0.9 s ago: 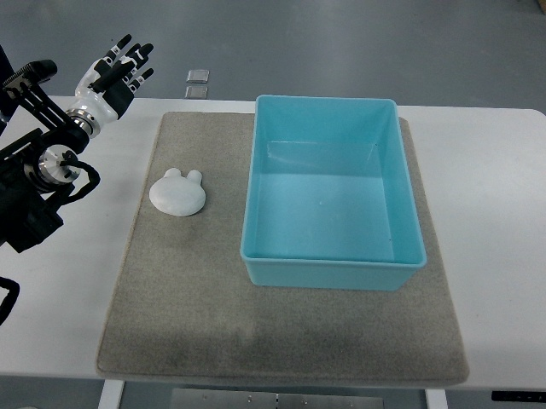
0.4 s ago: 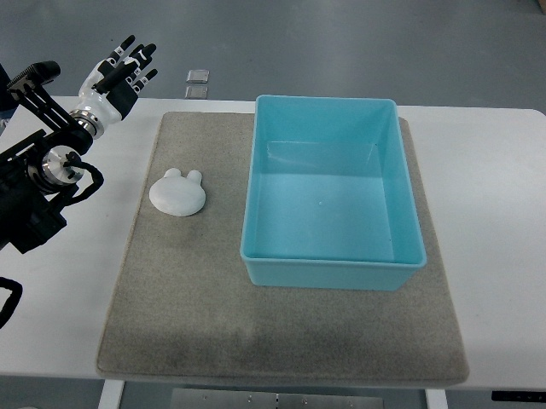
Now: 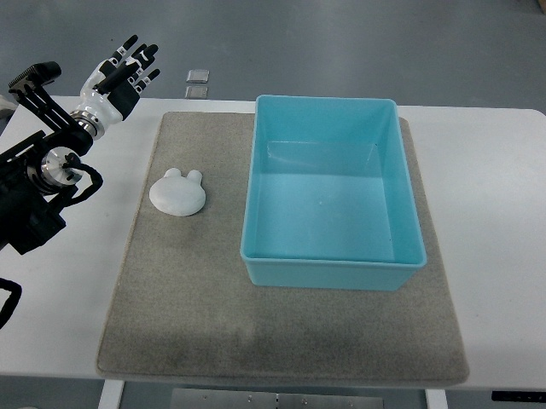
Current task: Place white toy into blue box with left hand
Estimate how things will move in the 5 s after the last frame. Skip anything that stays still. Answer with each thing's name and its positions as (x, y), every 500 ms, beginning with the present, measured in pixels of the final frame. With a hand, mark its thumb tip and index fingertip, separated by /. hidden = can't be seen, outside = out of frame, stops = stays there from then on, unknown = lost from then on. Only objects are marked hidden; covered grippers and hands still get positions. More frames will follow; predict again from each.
black and white robot hand: (138, 66)/(136, 37) (136, 65)/(135, 35) (149, 80)/(160, 42) (161, 95)/(186, 48) (178, 133)/(208, 78) (184, 182)/(216, 126) (168, 203)/(214, 155) (165, 214)/(215, 170) (166, 214)/(214, 172) (169, 211)/(204, 182) (177, 192)/(195, 159)

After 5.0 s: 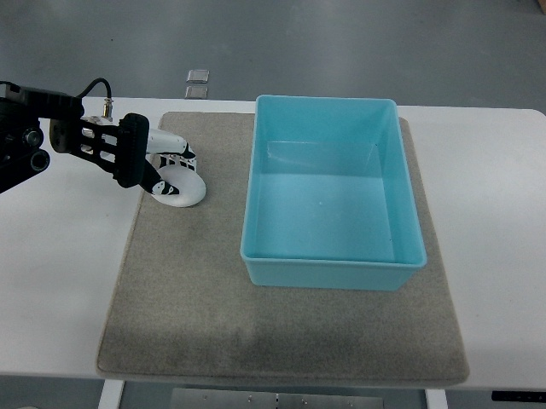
white bunny plush toy: (178, 184) (191, 147) (242, 110) (294, 138) (301, 153) (296, 214) (288, 208) stops
black and white robot hand: (177, 192)/(195, 158) (190, 155)/(205, 117) (241, 120)/(258, 78) (291, 147)/(312, 106) (296, 162)/(318, 120) (281, 176)/(329, 127) (274, 117)/(308, 54) (247, 12)/(247, 0) (147, 3)/(146, 0) (122, 0)/(120, 0) (136, 0)/(133, 0)

